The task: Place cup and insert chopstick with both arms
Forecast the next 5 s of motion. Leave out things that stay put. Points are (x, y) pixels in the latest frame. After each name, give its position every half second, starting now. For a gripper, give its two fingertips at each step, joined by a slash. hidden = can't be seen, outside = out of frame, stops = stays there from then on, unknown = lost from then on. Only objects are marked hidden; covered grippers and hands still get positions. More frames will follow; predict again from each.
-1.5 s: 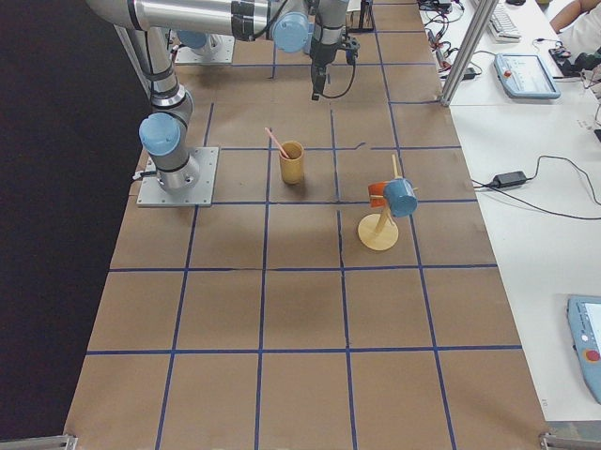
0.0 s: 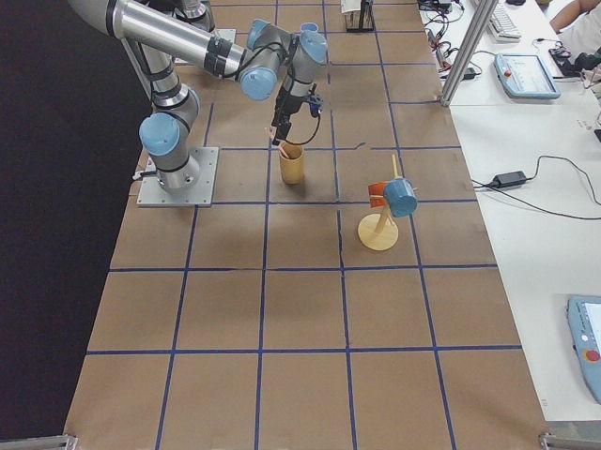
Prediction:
pink chopstick: (283, 151) (283, 151) (284, 150) (287, 147) (291, 145) (294, 129) (298, 112) (302, 99) (308, 95) (311, 91) (312, 88)
tan wooden cup: (291, 162) (291, 162) (292, 162) (296, 162) (300, 162) (302, 163) stops
robot's left gripper: outside outside outside outside outside outside outside (309, 3)/(312, 14) (303, 16)/(305, 26) (303, 20)/(305, 30) (305, 26)/(305, 27)
robot's right gripper: (274, 127)/(275, 144) (274, 135)/(274, 144) (271, 140)/(271, 142) (272, 139)/(272, 141) (279, 135)/(279, 137) (287, 122)/(287, 124) (287, 101)/(287, 103) (292, 86)/(291, 88) (301, 81)/(301, 83) (305, 77)/(305, 80) (305, 73)/(305, 75)

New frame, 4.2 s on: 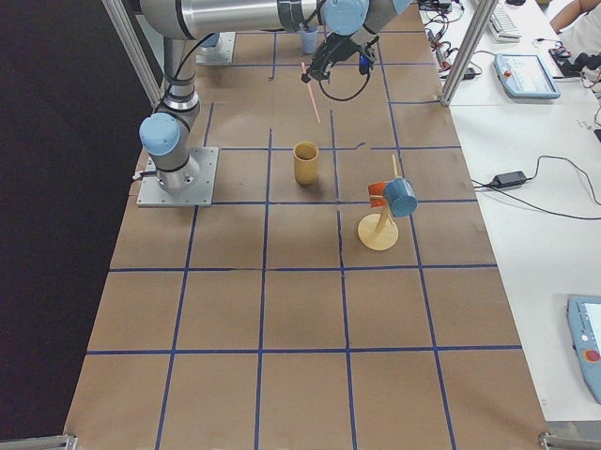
pink chopstick: (311, 93) (311, 90) (310, 86) (308, 85) (308, 86) (308, 87) (308, 84) (307, 77) (306, 70) (306, 60) (307, 48)
light blue cup: (309, 38) (309, 38) (314, 40) (321, 48) (322, 65) (324, 82) (325, 91) stops
robot's left gripper: (303, 18)/(305, 29) (303, 24)/(304, 29) (306, 26)/(306, 26) (320, 32)/(320, 33) (327, 58)/(327, 59) (324, 76)/(324, 76) (324, 74)/(325, 80) (334, 42)/(337, 54) (325, 1)/(328, 13) outside outside
robot's right gripper: (304, 78)/(304, 80) (305, 76)/(305, 78) (304, 72)/(304, 74) (302, 69)/(302, 71) (302, 70)/(301, 72) (302, 72)/(302, 74) (303, 72)/(303, 74) (302, 69)/(301, 71) (301, 63)/(300, 65) (300, 47)/(299, 49) (301, 34)/(300, 36)

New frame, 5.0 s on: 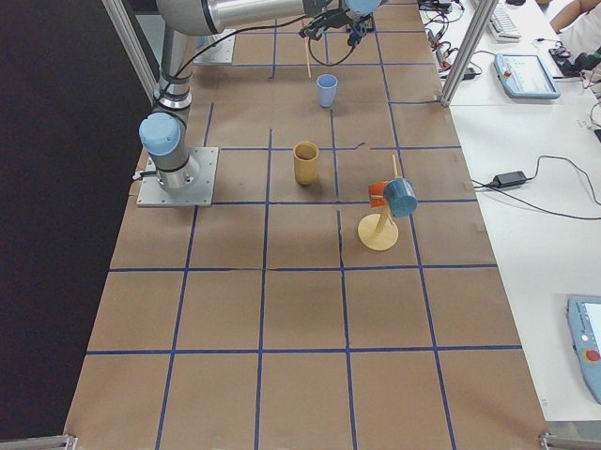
pink chopstick: (307, 48) (311, 43) (317, 42) (325, 45) (326, 48) (325, 51) (323, 53) (322, 54) (321, 57) (322, 79) (322, 87)
robot's right gripper: (301, 35)/(300, 37) (301, 25)/(300, 27) (314, 28)/(313, 29) (321, 30)/(321, 32) (321, 34)/(321, 36) (321, 36)/(320, 38) (319, 36)/(318, 38) stops

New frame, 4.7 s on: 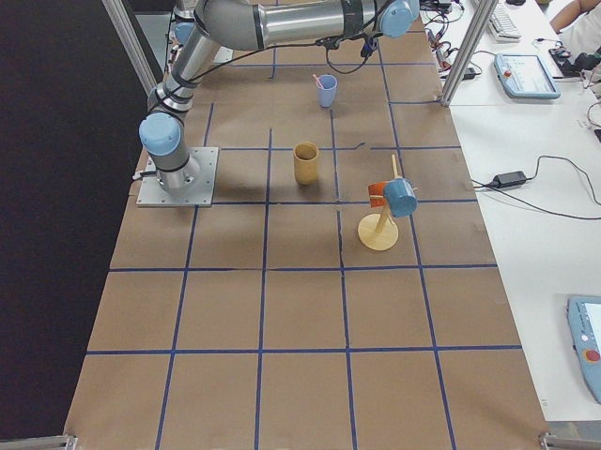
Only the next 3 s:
robot's right gripper: (319, 35)/(315, 43) (320, 35)/(317, 43) (325, 42)/(323, 49) (319, 49)/(318, 54) (317, 66)/(317, 72) (324, 76)/(325, 85) (330, 75)/(331, 92)

